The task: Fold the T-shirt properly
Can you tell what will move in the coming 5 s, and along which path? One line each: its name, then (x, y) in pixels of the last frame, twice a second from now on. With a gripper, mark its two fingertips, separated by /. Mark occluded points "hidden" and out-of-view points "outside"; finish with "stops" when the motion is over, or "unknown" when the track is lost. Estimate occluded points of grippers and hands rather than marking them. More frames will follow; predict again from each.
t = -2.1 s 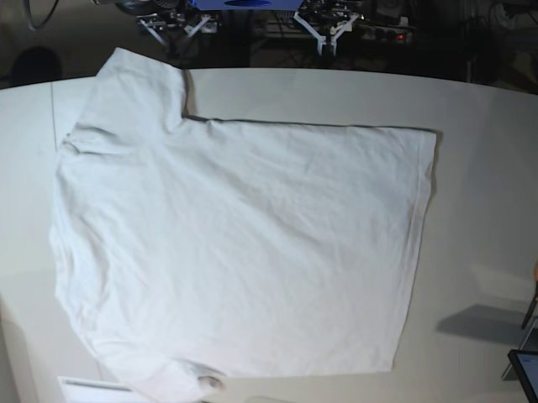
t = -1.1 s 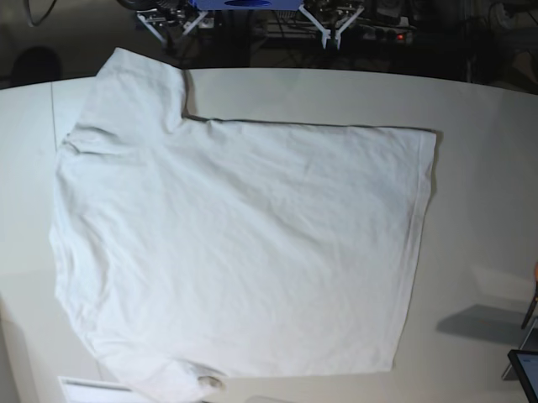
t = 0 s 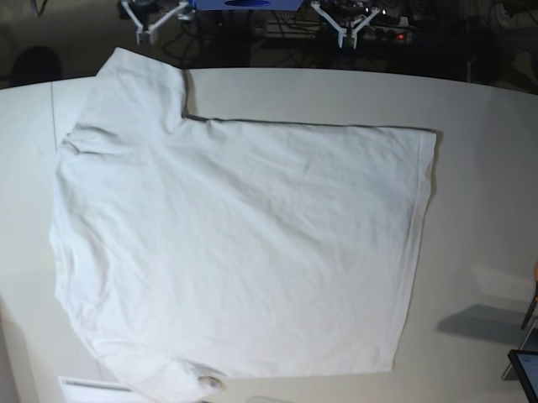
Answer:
robot's left gripper: (345, 18)/(331, 17) (352, 23)/(352, 23) (370, 21)/(370, 21) (381, 39)/(381, 39) (388, 64)/(388, 64) (429, 104)/(429, 104) (430, 104)/(430, 104) (432, 99)/(432, 99) (434, 100)/(434, 100) (460, 103)/(460, 103) (459, 103)/(459, 103)
robot's right gripper: (188, 20)/(150, 18) (163, 11)/(161, 10) (124, 5)/(124, 5) (90, 12)/(89, 12) (56, 64)/(55, 64) (45, 98)/(27, 95) (59, 110)/(40, 107) (107, 123)/(84, 124) (92, 123)/(71, 120) (103, 114)/(85, 111) (126, 97)/(107, 96)

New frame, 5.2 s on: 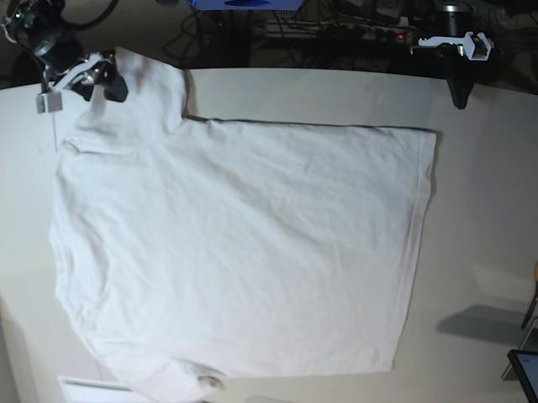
white T-shirt: (230, 237) (230, 237) (230, 237) (230, 237) (230, 237) (230, 237) (231, 237) (234, 235) (237, 232) (240, 233) (241, 248)
robot's left gripper: (459, 103)/(458, 103) (456, 114)/(456, 114) (452, 126)/(450, 126) (439, 120)/(424, 125) (427, 132)/(413, 138) (427, 145)/(413, 151) (418, 141)/(416, 142) (421, 134)/(419, 134) (430, 129)/(429, 130) (432, 145)/(430, 145) (440, 165)/(438, 166)
robot's right gripper: (127, 92)/(108, 91) (145, 84)/(139, 84) (145, 79)/(142, 79) (144, 79)/(143, 79) (144, 81)/(143, 81) (146, 81)/(146, 81) (150, 83)/(149, 83) (135, 82)/(134, 82) (107, 87)/(106, 87) (89, 132)/(88, 133) (85, 177)/(84, 177)

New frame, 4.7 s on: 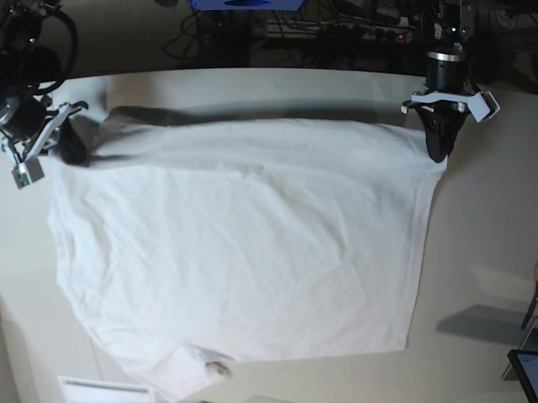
white T-shirt: (240, 238) (241, 254) (243, 261) (244, 263) (245, 264) stops
robot's left gripper: (434, 157)/(432, 158) (445, 171)/(443, 172) (440, 187)/(439, 188) (441, 208)/(439, 209) (436, 205)/(434, 207) (439, 214)/(438, 215) (436, 222)/(435, 224) (436, 232)/(431, 238) (432, 251)/(426, 258) (428, 252)/(423, 260) (441, 226)/(436, 233)
robot's right gripper: (87, 157)/(86, 157) (87, 184)/(86, 184) (99, 217)/(99, 217) (110, 228)/(109, 228) (114, 230)/(113, 230) (131, 239)/(130, 239) (137, 242)/(122, 244) (137, 255)/(120, 258) (132, 238)/(116, 242) (128, 223)/(111, 228) (151, 200)/(135, 204)

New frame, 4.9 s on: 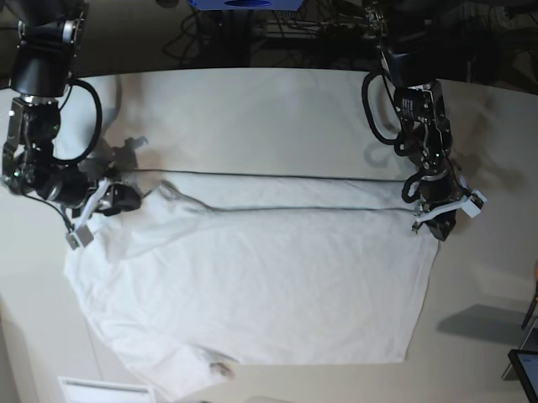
robot's left gripper: (441, 229)/(436, 237) (440, 227)/(435, 234) (440, 227)/(435, 234) (440, 228)/(435, 236) (448, 227)/(442, 234) (455, 220)/(449, 227) (460, 221)/(453, 227) (471, 216)/(465, 222) (480, 209)/(474, 215) (486, 201)/(480, 207) (486, 202)/(480, 208)
robot's right gripper: (143, 202)/(127, 206) (160, 200)/(144, 205) (150, 223)/(147, 224) (159, 244)/(156, 245) (187, 267)/(184, 268) (162, 278)/(146, 283) (166, 222)/(140, 231) (195, 202)/(169, 213) (191, 205)/(177, 209) (190, 224)/(186, 225) (196, 264)/(193, 264)

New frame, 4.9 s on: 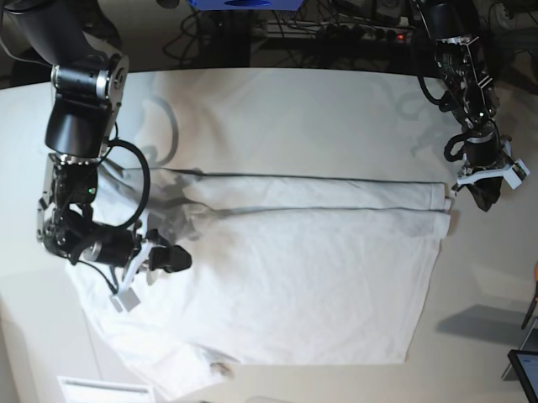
robot's left gripper: (486, 201)/(479, 207) (485, 203)/(479, 209) (486, 202)/(478, 208) (482, 199)/(474, 205) (481, 200)/(473, 206) (481, 200)/(473, 205) (481, 199)/(473, 205) (479, 200)/(472, 205) (479, 199)/(471, 205) (436, 225)/(426, 227) (430, 192)/(420, 193)
robot's right gripper: (191, 262)/(188, 263) (201, 266)/(179, 277) (204, 213)/(178, 227) (191, 212)/(163, 228) (194, 204)/(167, 220) (183, 212)/(181, 213) (186, 246)/(183, 247) (223, 249)/(220, 251) (233, 256)/(210, 276) (173, 271)/(142, 286) (116, 206)/(84, 215)

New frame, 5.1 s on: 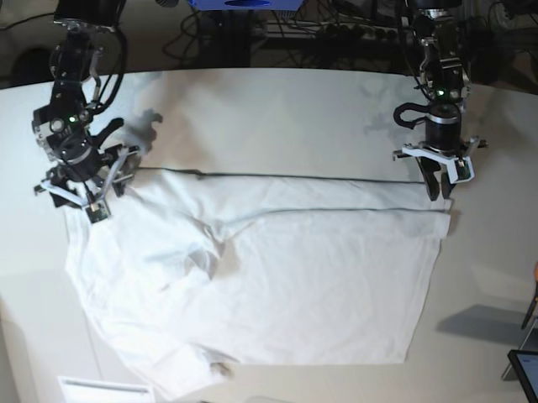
robot's left gripper: (439, 192)/(428, 193) (452, 195)/(442, 197) (451, 207)/(441, 210) (437, 198)/(428, 201) (441, 197)/(432, 199) (444, 197)/(435, 199) (450, 212)/(440, 214) (447, 210)/(437, 211) (427, 217)/(427, 217) (420, 209)/(420, 209) (405, 205)/(405, 205)
robot's right gripper: (121, 195)/(90, 206) (110, 185)/(80, 197) (111, 177)/(92, 184) (102, 185)/(99, 186) (96, 192)/(92, 193) (92, 195)/(89, 196) (69, 219)/(55, 224) (64, 226)/(50, 231) (88, 203)/(87, 203) (90, 216)/(88, 217) (103, 213)/(101, 214)

